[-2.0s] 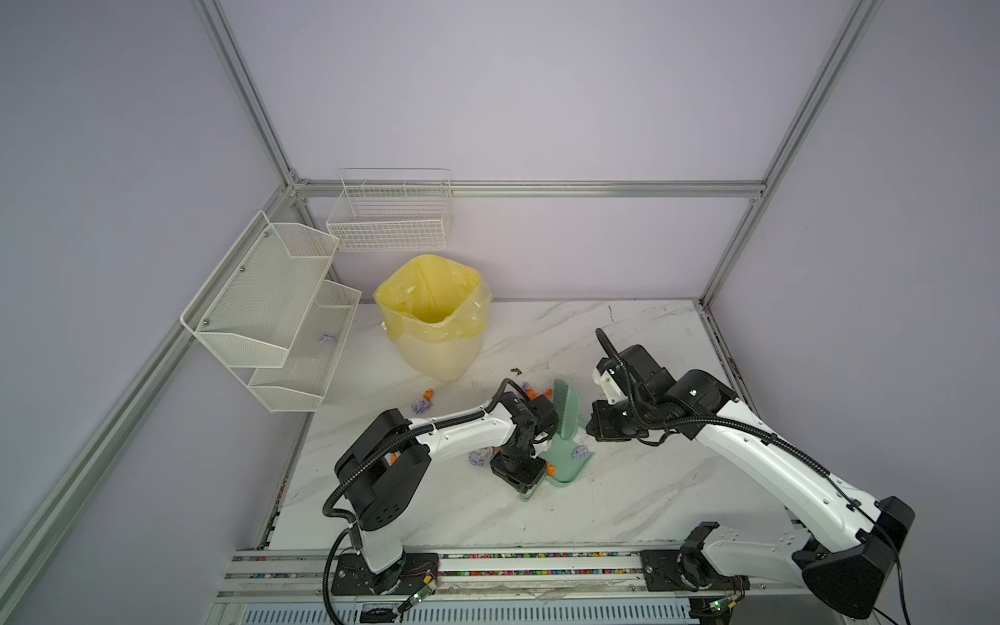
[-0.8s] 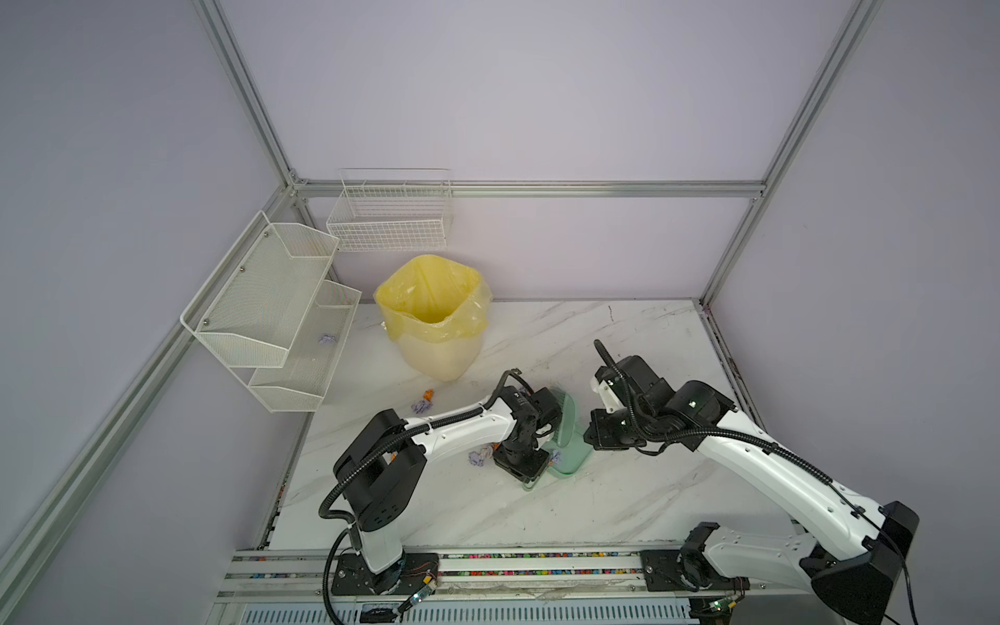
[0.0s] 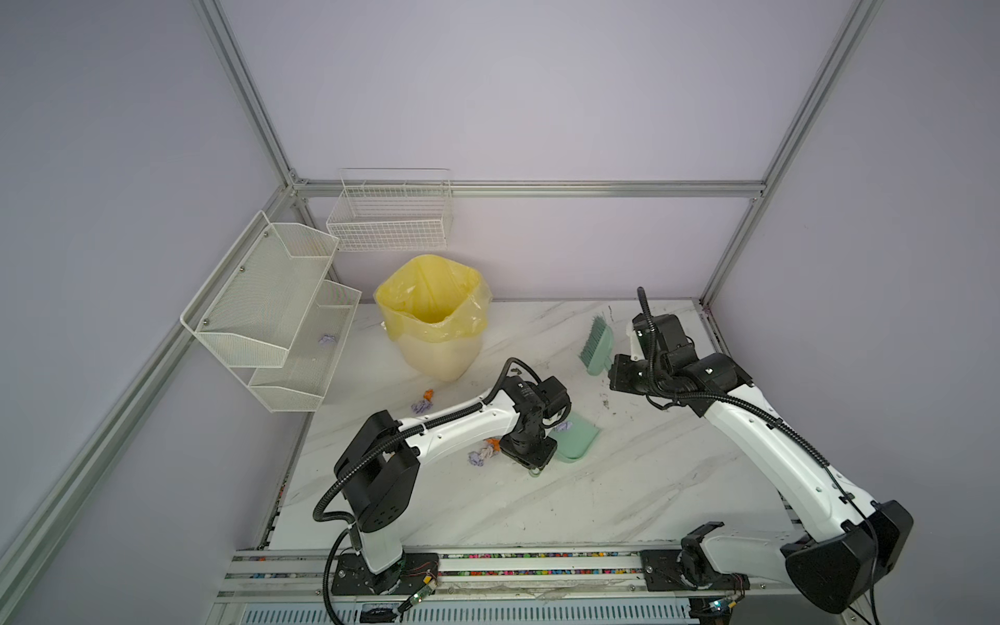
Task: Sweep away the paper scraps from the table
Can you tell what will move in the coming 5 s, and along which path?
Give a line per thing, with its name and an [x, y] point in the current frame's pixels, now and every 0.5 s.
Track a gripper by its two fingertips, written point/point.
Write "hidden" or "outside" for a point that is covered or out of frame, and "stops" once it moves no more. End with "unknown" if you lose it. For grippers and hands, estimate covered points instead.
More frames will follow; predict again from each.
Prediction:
green dustpan: [569, 441] [584, 413] [567, 342] [523, 280] [472, 241] [451, 248] [448, 256] [444, 248] [441, 258] [434, 256] [442, 264]
green hand brush: [602, 350] [630, 337] [633, 342] [628, 350] [627, 348] [625, 348] [625, 347] [623, 342] stops
purple paper scrap: [564, 427] [577, 398] [559, 333] [509, 284] [459, 255] [444, 264] [442, 273] [439, 267] hidden hidden hidden
orange paper scrap: hidden hidden [552, 353] [516, 297] [473, 259] [454, 266] hidden hidden [438, 286] hidden hidden
robot's left gripper: [534, 467]/[534, 467] [548, 442]/[548, 442] [539, 381]/[539, 381] [514, 327]/[514, 327] [483, 287]/[483, 287] [468, 290]/[468, 290] [463, 293]/[463, 293] [458, 287]/[458, 287] [455, 295]/[455, 295] [451, 295]/[451, 295] [457, 307]/[457, 307]
robot's right gripper: [609, 375]/[612, 375] [636, 363]/[639, 364] [640, 367]/[643, 368] [636, 376]/[639, 377] [635, 375]/[637, 376] [633, 375]/[636, 376] [633, 374]/[636, 375] [632, 369]/[635, 370] stops

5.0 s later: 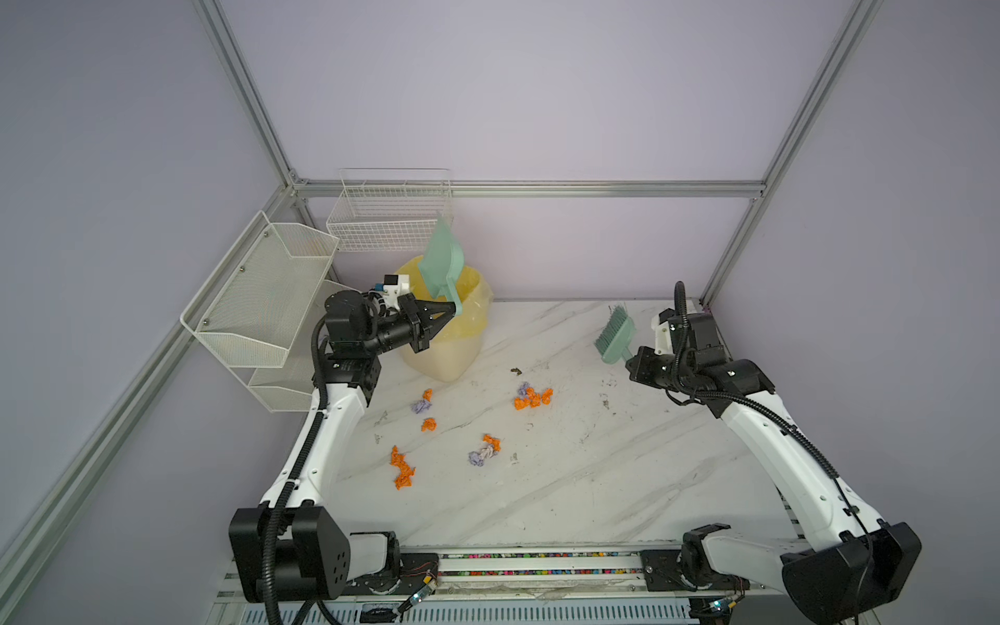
green dustpan: [442, 264] [509, 330] [495, 378] [491, 393] [497, 403] [512, 412] [536, 410] [551, 413] [562, 420] [572, 427] [571, 433]
green hand brush: [619, 339] [572, 341] [537, 356] [523, 372] [535, 382] [578, 379] [602, 347] [635, 329] [656, 328] [655, 333] [637, 338]
clump of orange paper scraps: [533, 398] [533, 398] [533, 398] [533, 399] [542, 400] [578, 401] [587, 398] stops
purple paper scrap: [523, 389] [523, 389] [523, 389] hidden hidden hidden [583, 389] stops
robot's left gripper: [457, 308]/[457, 308] [504, 381]/[504, 381] [480, 428]/[480, 428] [469, 444]/[469, 444] [470, 451]/[470, 451] [484, 457]/[484, 457] [507, 446]/[507, 446] [522, 448]/[522, 448] [530, 450]/[530, 450] [538, 458]/[538, 458] [541, 462]/[541, 462]
robot's right gripper: [627, 365]/[630, 365] [585, 364]/[588, 365] [550, 377]/[552, 378] [534, 394]/[537, 395] [545, 400]/[547, 401] [593, 399]/[596, 400] [610, 369]/[612, 370] [649, 345]/[652, 346] [661, 347]/[665, 347] [661, 355]/[664, 355] [642, 359]/[645, 359]

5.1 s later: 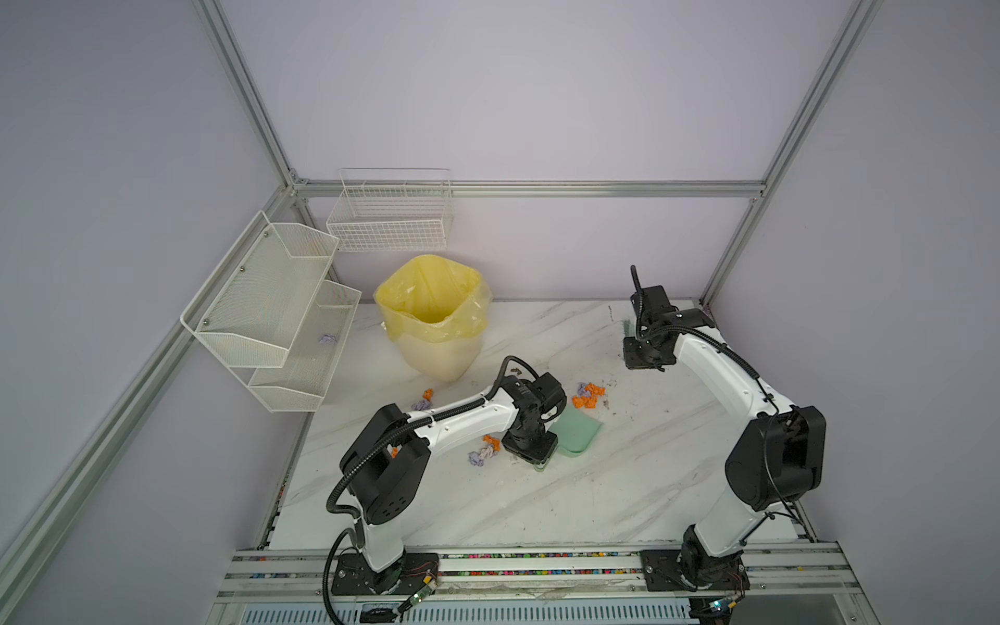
green dustpan: [570, 434] [566, 433] [567, 427] [568, 425] [569, 423] [568, 423] [567, 423] [568, 419] [571, 409] [571, 372] [535, 305]
green hand brush: [633, 339] [609, 344] [595, 358] [579, 380] [576, 388] [585, 386] [580, 395] [581, 370] [599, 352] [638, 318] [632, 326]
clump of orange paper scraps: [589, 395] [589, 395] [585, 399] [574, 410] [569, 415] [572, 416] [568, 419] [563, 416] [564, 404] [559, 370] [524, 307]
purple paper scrap: [583, 389] [583, 389] [583, 389] hidden hidden hidden hidden hidden hidden [549, 364] [515, 304]
robot's left gripper: [539, 462]/[539, 462] [536, 461]/[536, 461] [541, 454]/[541, 454] [542, 451]/[542, 451] [542, 450]/[542, 450] [542, 449]/[542, 449] [542, 448]/[542, 448] [540, 446]/[540, 446] [543, 437]/[543, 437] [544, 410]/[544, 410] [518, 349]/[518, 349]
robot's right gripper: [638, 360]/[641, 360] [619, 364]/[621, 363] [604, 378]/[607, 377] [582, 403]/[585, 402] [586, 400]/[589, 399] [600, 399]/[603, 398] [589, 414]/[592, 414] [594, 393]/[597, 393] [607, 375]/[610, 375] [641, 343]/[644, 344] [637, 351]/[640, 352]

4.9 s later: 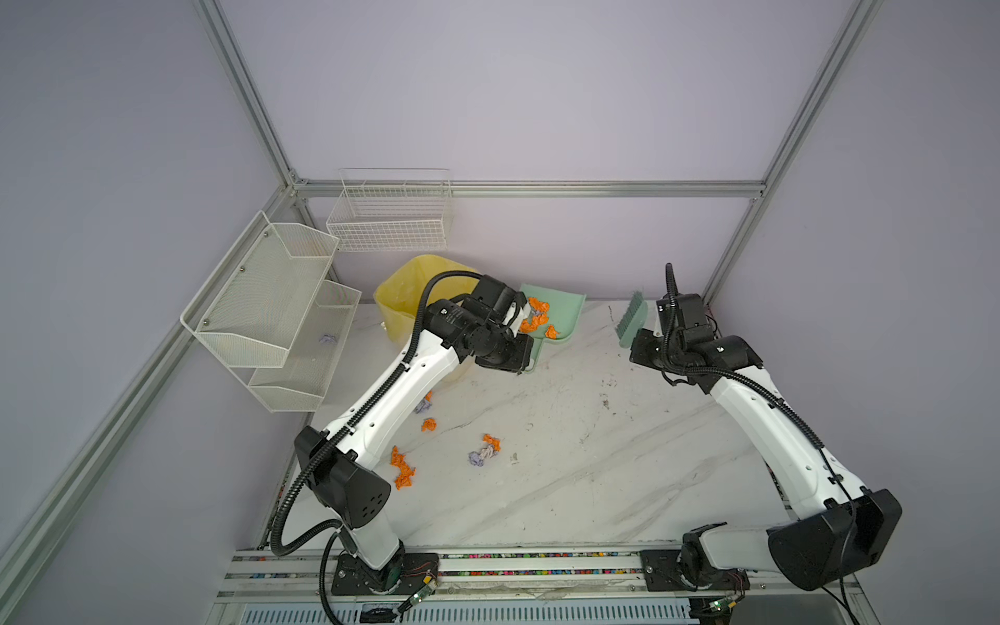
green dustpan: [550, 317] [475, 256] [450, 267] [448, 258] [445, 257] [437, 256] [435, 258] [456, 278] [477, 338] [466, 364] [457, 380]
green hand brush: [633, 323] [630, 336] [627, 334] [624, 333] [623, 332] [623, 330] [617, 329] [589, 336] [541, 352] [507, 398] [497, 421]
clump of orange paper scraps: [537, 319] [472, 261] [445, 277] [440, 269] [436, 271] hidden hidden hidden hidden hidden hidden
purple paper scrap: [528, 314] [461, 262] [438, 283] [440, 278] [435, 279] hidden hidden hidden hidden hidden hidden
robot's left gripper: [528, 362]/[528, 362] [481, 306]/[481, 306] [462, 306]/[462, 306] [459, 295]/[459, 295] [455, 293]/[455, 293] [451, 296]/[451, 296] [451, 302]/[451, 302] [473, 329]/[473, 329] [475, 390]/[475, 390] [454, 414]/[454, 414] [444, 430]/[444, 430]
robot's right gripper: [638, 348]/[641, 348] [635, 359]/[637, 360] [632, 358]/[635, 359] [630, 357]/[633, 358] [630, 355]/[633, 356] [629, 350]/[631, 351] [628, 351]/[631, 352] [595, 361]/[597, 361] [562, 376]/[564, 376] [531, 417]/[534, 417] [522, 436]/[525, 436]

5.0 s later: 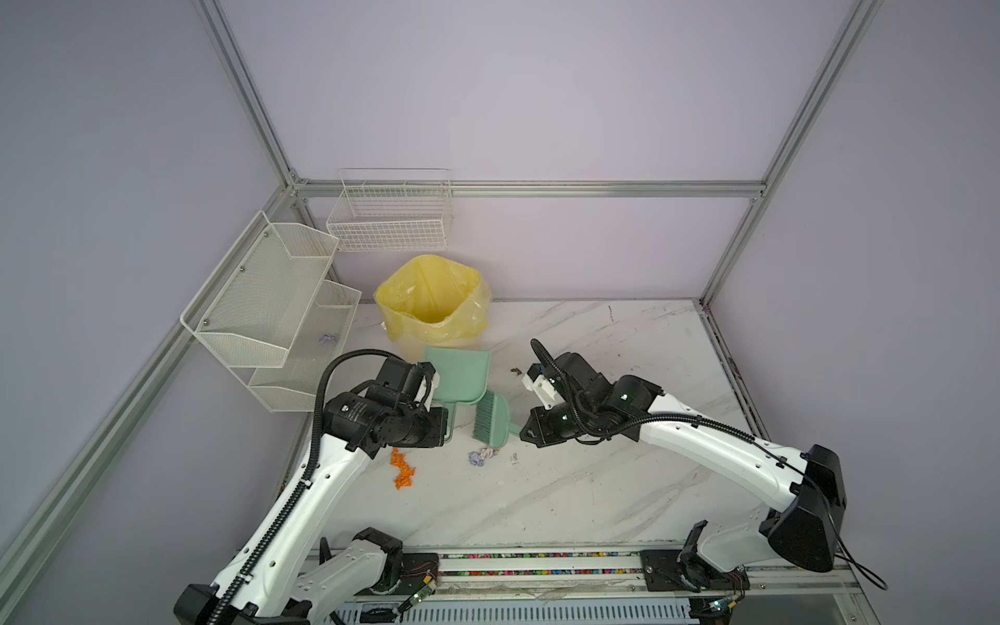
green dustpan: [456, 381] [455, 386] [457, 394] [479, 409] [494, 415] [502, 421] [506, 431] [512, 438] [518, 444] [522, 447] [530, 444]
green hand brush: [497, 422] [491, 449] [492, 451] [541, 415] [566, 378] [586, 367] [590, 368] [583, 375] [576, 382] [570, 387] [558, 392]
orange paper scrap: [491, 444] hidden hidden hidden [548, 405] stops
purple paper scrap: [480, 456] hidden [477, 444] [527, 411] [540, 409] stops
robot's left gripper: [443, 431]/[443, 431] [442, 435]/[442, 435] [443, 443]/[443, 443] [460, 458]/[460, 458] [476, 462]/[476, 462] [482, 465]/[482, 465] [486, 473]/[486, 473] [495, 482]/[495, 482] [496, 488]/[496, 488] [500, 485]/[500, 485] [504, 481]/[504, 481]
robot's right gripper: [522, 437]/[524, 437] [512, 466]/[514, 465] [513, 466]/[516, 466] [561, 423]/[563, 424] [578, 393]/[581, 393] [599, 381]/[602, 381] [602, 381]/[605, 381] [600, 392]/[603, 392] [588, 398]/[591, 398] [581, 401]/[584, 400] [570, 405]/[573, 404]

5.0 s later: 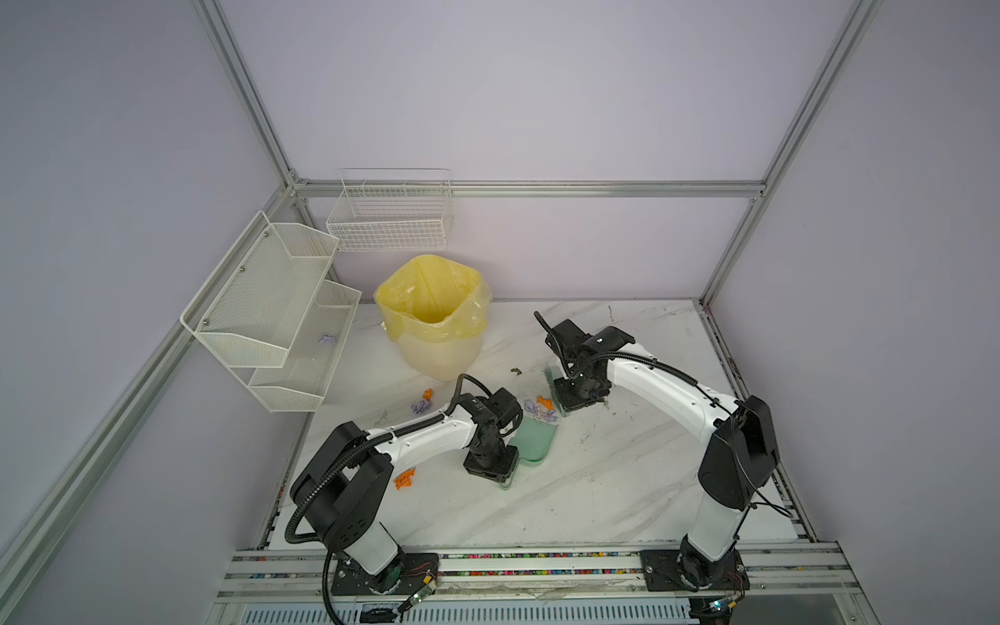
green dustpan: [530, 444] [530, 442] [529, 441] [529, 438] [526, 435] [523, 432] [523, 427] [526, 421] [533, 404] [542, 378] [545, 344]
green hand brush: [558, 392] [541, 408] [539, 408] [537, 377] [529, 392] [525, 407] [534, 394] [553, 364] [569, 343] [578, 338] [586, 341]
orange paper scrap: [545, 403] [531, 413] hidden [524, 410] [518, 417] [513, 430] [512, 437] [512, 429] [518, 412] [525, 387] [530, 355]
purple paper scrap: [539, 411] [533, 417] [521, 436] [520, 437] [517, 436] [519, 437] [524, 436] [528, 428] [536, 412] [543, 387] [547, 356]
robot's left gripper: [504, 481]/[504, 481] [506, 479]/[506, 479] [507, 478]/[507, 478] [503, 472]/[503, 472] [500, 469]/[500, 469] [500, 466]/[500, 466] [499, 464]/[499, 464] [499, 457]/[499, 457] [508, 440]/[508, 440] [514, 422]/[514, 422] [525, 388]/[525, 388]
robot's right gripper: [570, 405]/[573, 404] [557, 420]/[560, 418] [563, 426]/[566, 425] [547, 380]/[549, 379] [537, 385]/[539, 383] [536, 420]/[538, 418] [551, 409]/[554, 407] [566, 384]/[569, 384] [582, 361]/[585, 362] [588, 360]/[591, 360] [598, 360]/[601, 361]

